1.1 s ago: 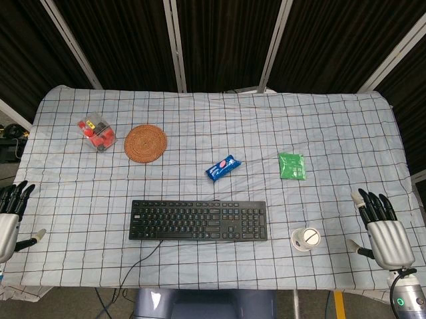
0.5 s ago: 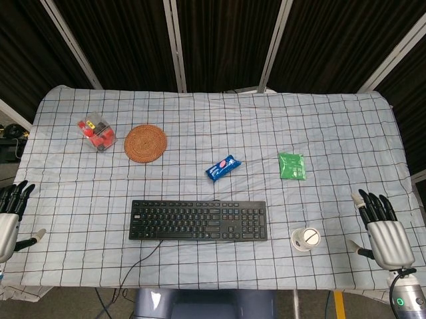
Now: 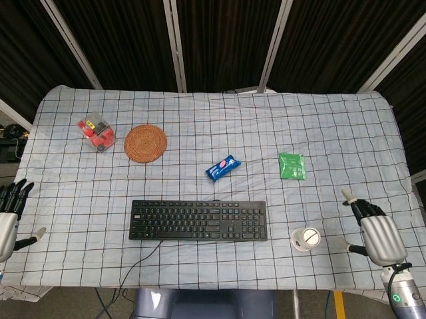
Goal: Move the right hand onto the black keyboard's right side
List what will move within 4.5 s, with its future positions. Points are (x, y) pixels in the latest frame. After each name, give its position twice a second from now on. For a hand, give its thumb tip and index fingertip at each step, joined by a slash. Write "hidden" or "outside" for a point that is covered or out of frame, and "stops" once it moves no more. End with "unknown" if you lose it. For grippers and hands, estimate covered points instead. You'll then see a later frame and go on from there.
right robot hand: (339, 239)/(344, 191) (294, 235)/(282, 204) (262, 239)/(250, 211) (259, 241)/(250, 215) (255, 241)/(247, 217) (254, 240)/(247, 217) (253, 241)/(245, 218) (251, 241)/(244, 219) (255, 230)/(249, 204) (262, 215)/(258, 183)

